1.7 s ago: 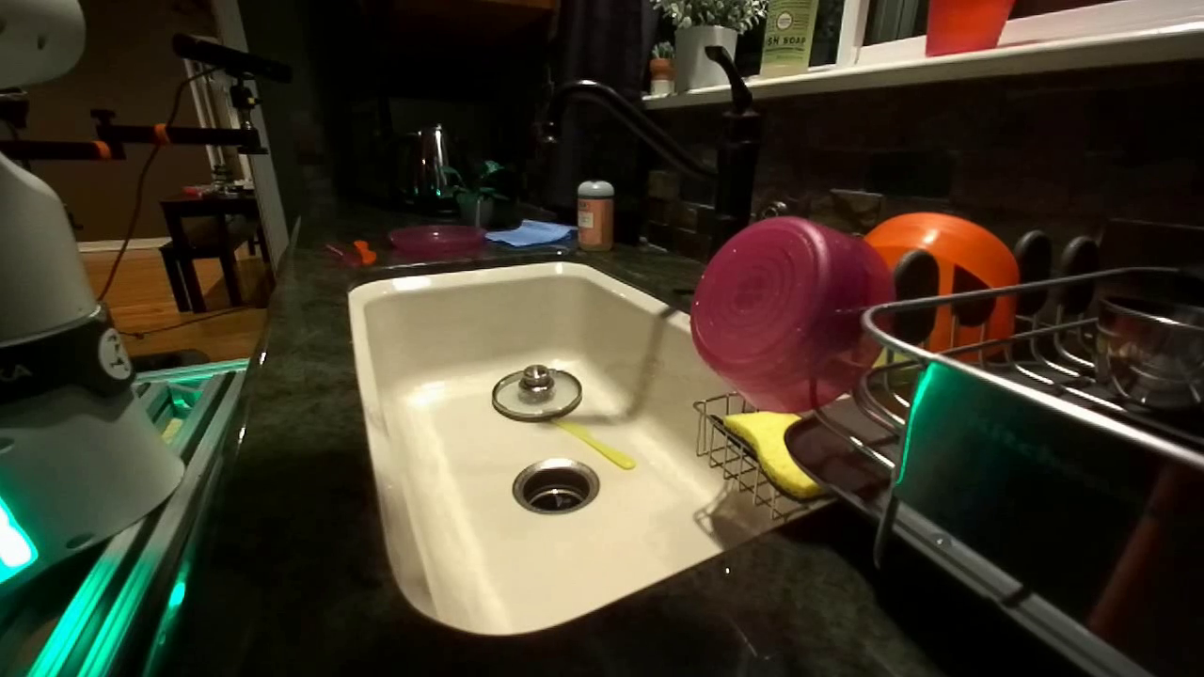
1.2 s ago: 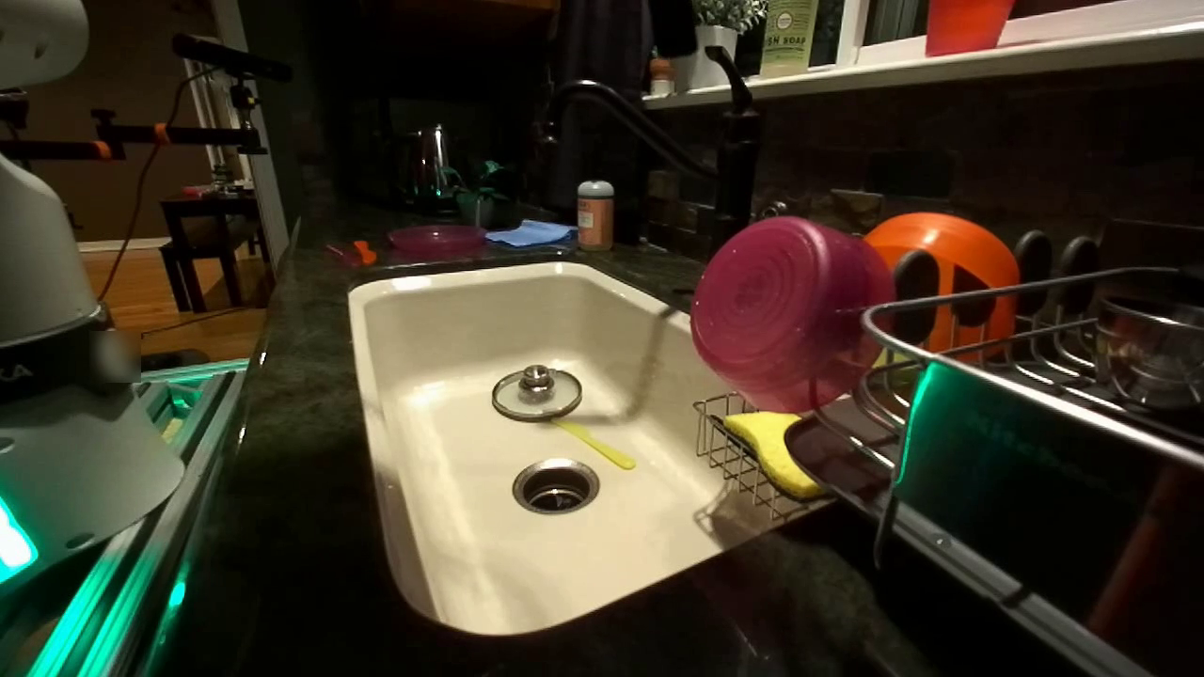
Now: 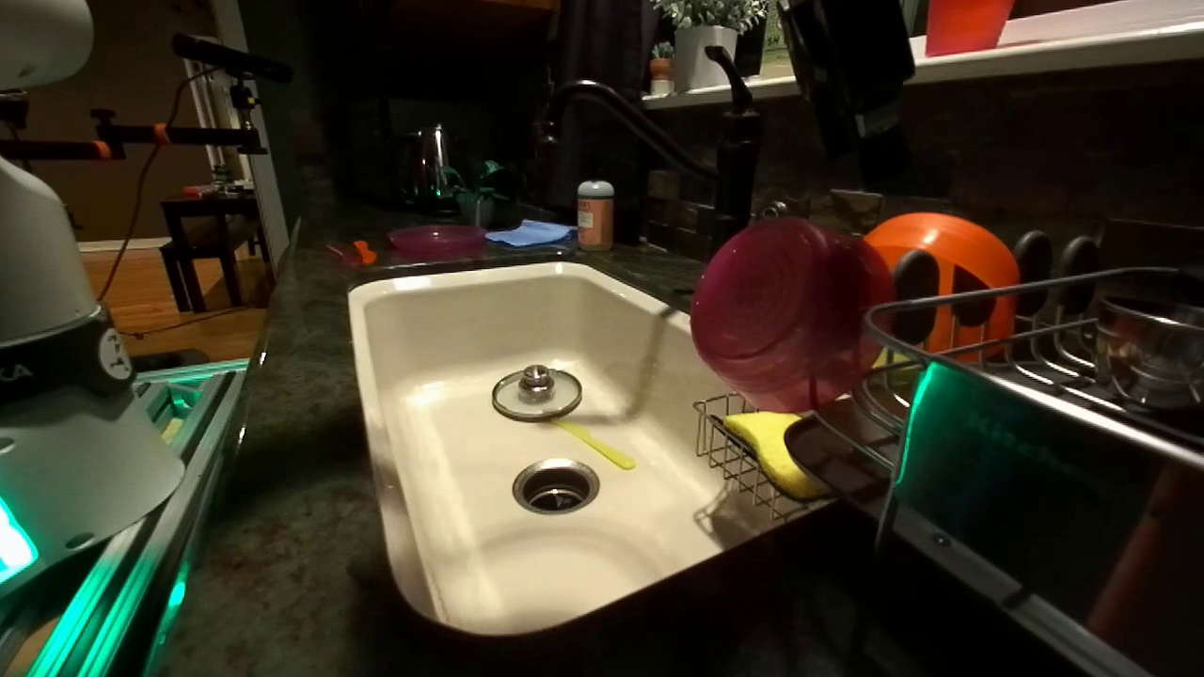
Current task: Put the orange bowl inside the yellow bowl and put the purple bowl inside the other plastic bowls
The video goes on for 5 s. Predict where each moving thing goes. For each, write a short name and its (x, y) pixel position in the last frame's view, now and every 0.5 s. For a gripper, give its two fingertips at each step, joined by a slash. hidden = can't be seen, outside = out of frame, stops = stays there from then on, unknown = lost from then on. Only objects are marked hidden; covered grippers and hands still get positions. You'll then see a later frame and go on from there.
orange plastic bowl: (935, 288) (935, 288) (935, 288) (935, 288) (935, 288) (935, 288) (936, 288) (938, 288) (933, 278) (930, 269) (927, 252)
black robot gripper: (892, 177)/(839, 154) (911, 195)/(871, 186) (902, 220)/(871, 208) (900, 231)/(874, 218) (900, 240)/(877, 227) (899, 250)/(880, 236) (899, 259)/(883, 243) (901, 252)/(892, 243) (917, 232)/(909, 230) (923, 225)/(916, 223) (914, 214)/(907, 212)

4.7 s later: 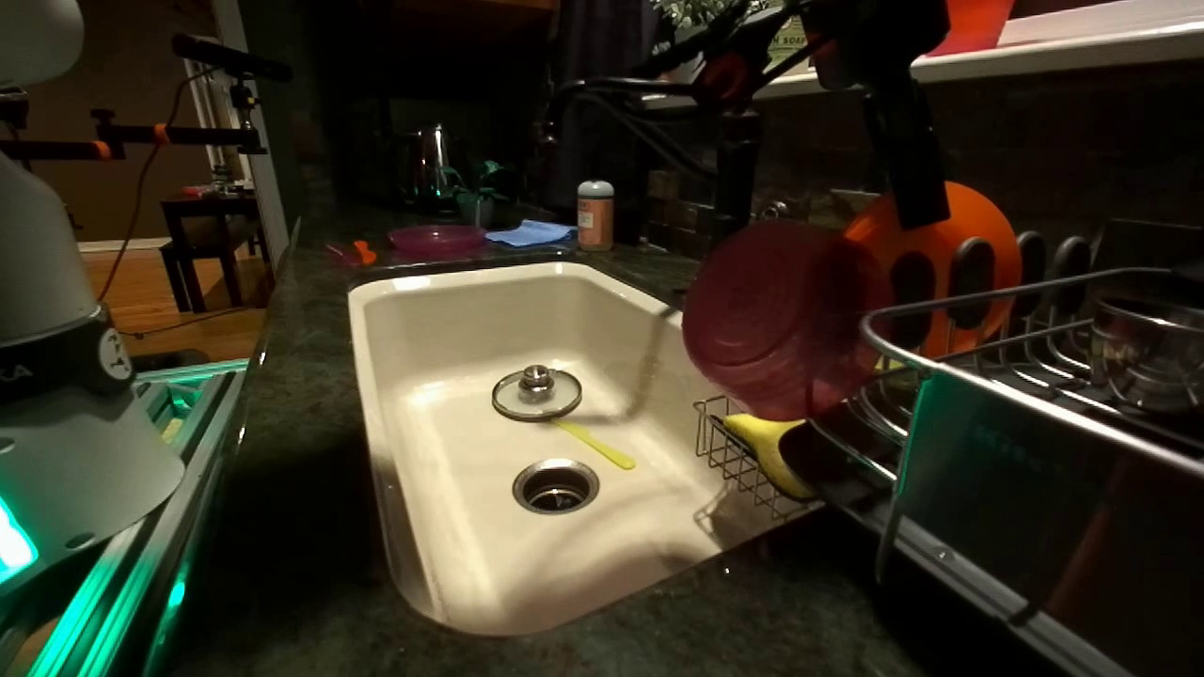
orange plastic bowl: (929, 267) (926, 245) (926, 226) (904, 186) (881, 192) (878, 201) (881, 205) (885, 209) (881, 228) (875, 247) (878, 263)
black robot gripper: (924, 224)/(916, 222) (910, 209)/(903, 208) (909, 192)/(901, 190) (883, 155)/(874, 156) (845, 168)/(835, 171) (826, 184)/(817, 188) (827, 189)/(817, 193) (828, 194)/(818, 198) (823, 214)/(814, 218) (820, 234)/(811, 238) (825, 248)/(816, 252)

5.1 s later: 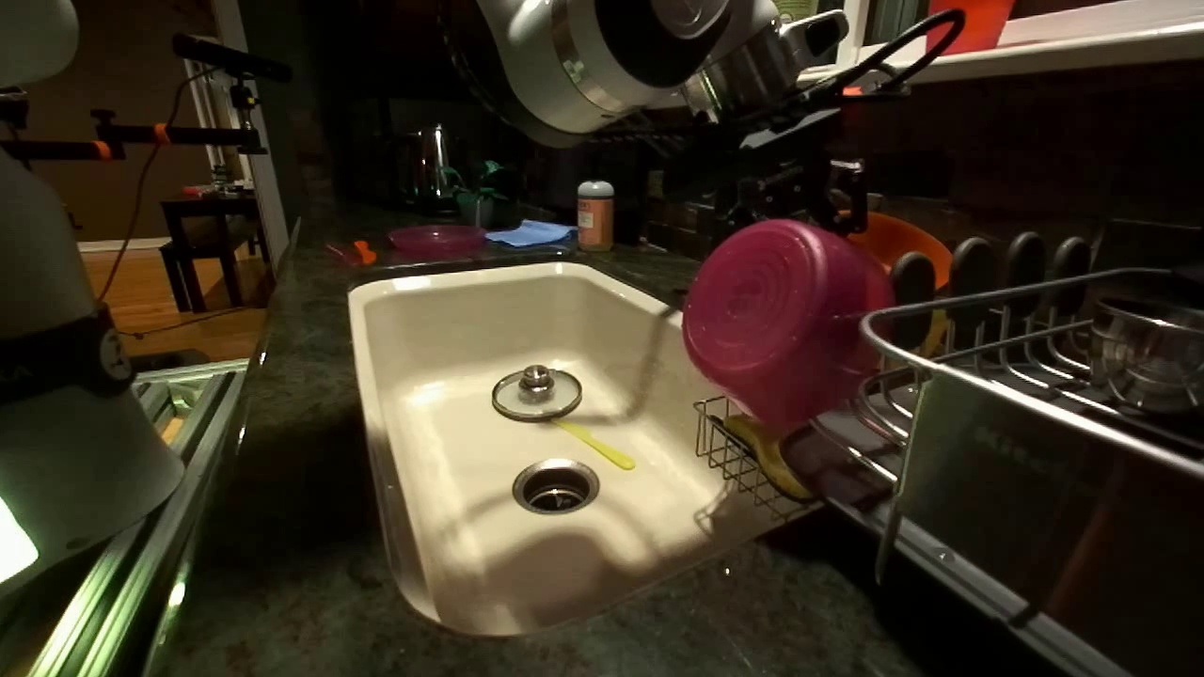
orange plastic bowl: (879, 265) (880, 278) (881, 293) (882, 308) (882, 323) stops
black robot gripper: (826, 250)/(816, 254) (834, 260)/(820, 265) (858, 233)/(819, 252) (887, 197)/(817, 234) (916, 161)/(815, 215) (906, 130)/(809, 190) (890, 100)/(803, 165) (879, 101)/(800, 166) (856, 128)/(805, 186) (832, 166)/(819, 214) (850, 196)/(852, 241)

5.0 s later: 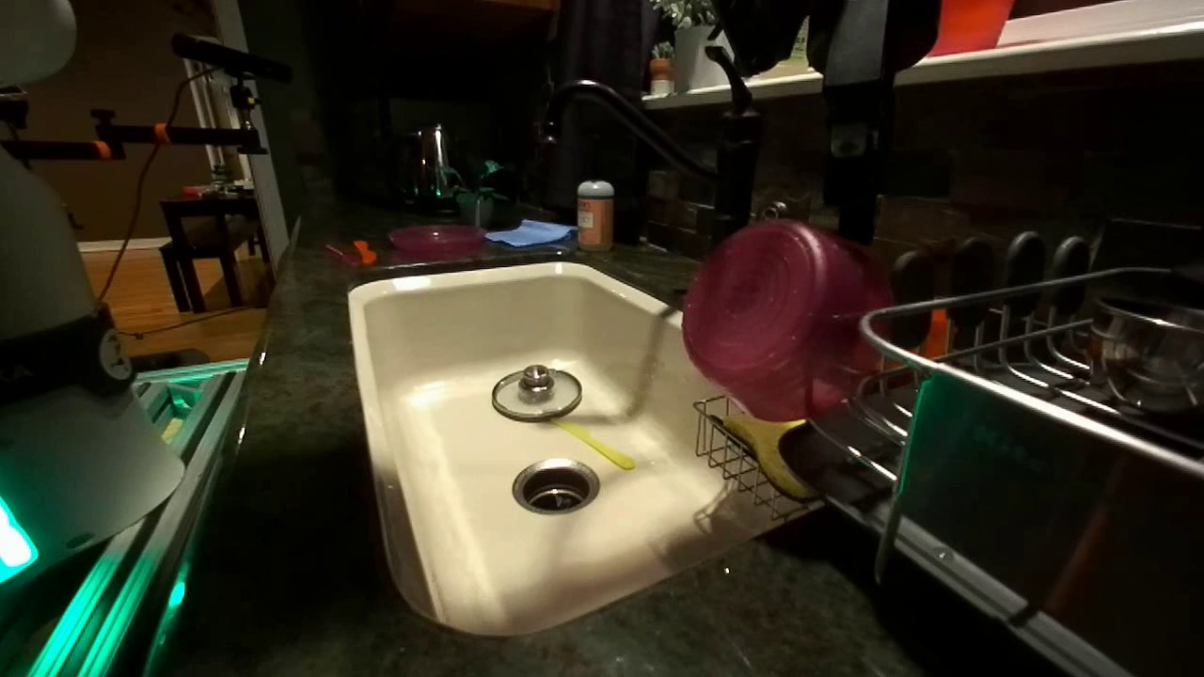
purple plastic bowl: (786, 320) (786, 320) (786, 320) (790, 320) (784, 312) (785, 289) (791, 266) (768, 286) (734, 322) (701, 358) (676, 442)
black robot gripper: (850, 196)/(852, 241) (838, 214)/(848, 253) (819, 225)/(842, 270) (818, 240)/(845, 278) (808, 246)/(840, 276) (784, 230)/(825, 255) (775, 203)/(821, 230) (788, 180)/(824, 203) (809, 158)/(828, 174) (829, 136)/(833, 145) (792, 141)/(793, 150)

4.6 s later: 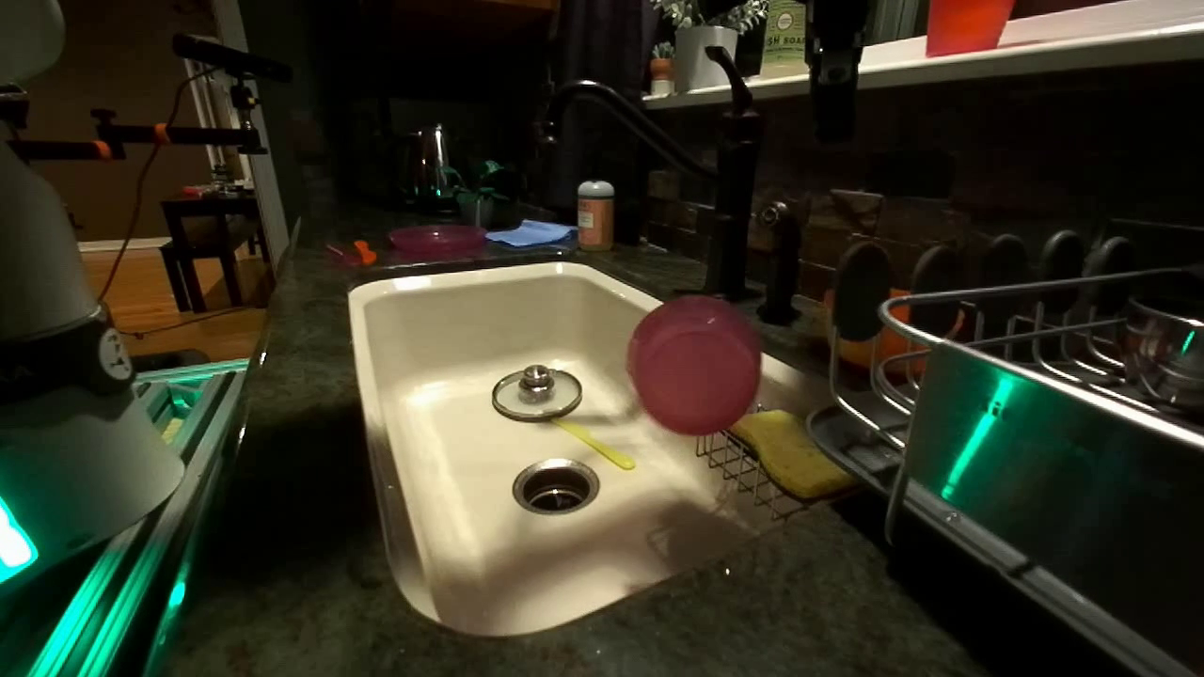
purple plastic bowl: (694, 365) (671, 462) (648, 559) (645, 572) stops
black robot gripper: (833, 132)/(833, 139) (781, 144)/(782, 152) (729, 156)/(731, 166) (666, 189)/(668, 197) (643, 292)/(645, 276) (613, 327)/(617, 306) (611, 404)/(612, 371) (611, 484)/(608, 438) (631, 533)/(623, 486) (648, 550)/(639, 519) (654, 546)/(650, 535)

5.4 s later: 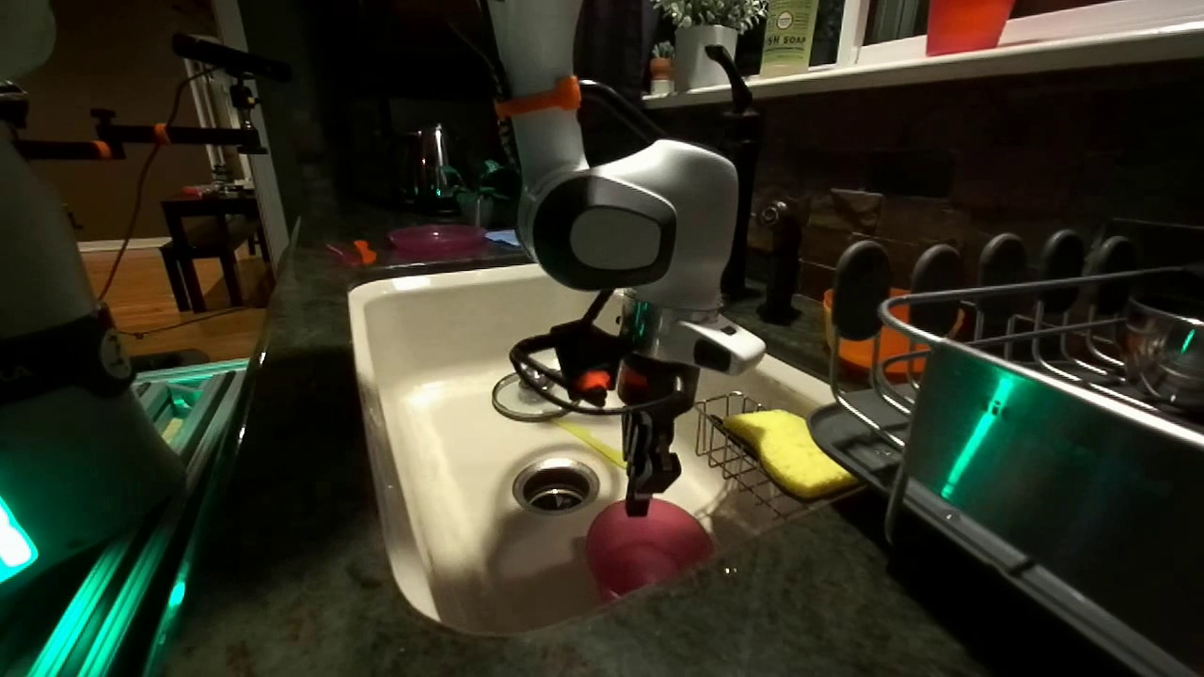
purple plastic bowl: (649, 551) (626, 470) (656, 376) (714, 312) (773, 275) (814, 257) (849, 254) (883, 253) (897, 275) (897, 299) (896, 309)
black robot gripper: (636, 513)/(636, 504) (618, 432)/(620, 423) (641, 345)/(640, 338) (687, 283)/(683, 279) (728, 243)/(721, 242) (756, 224)/(748, 225) (787, 225)/(780, 226) (817, 227)/(810, 229) (833, 244)/(826, 246) (839, 262)/(829, 264) (876, 224)/(809, 235)

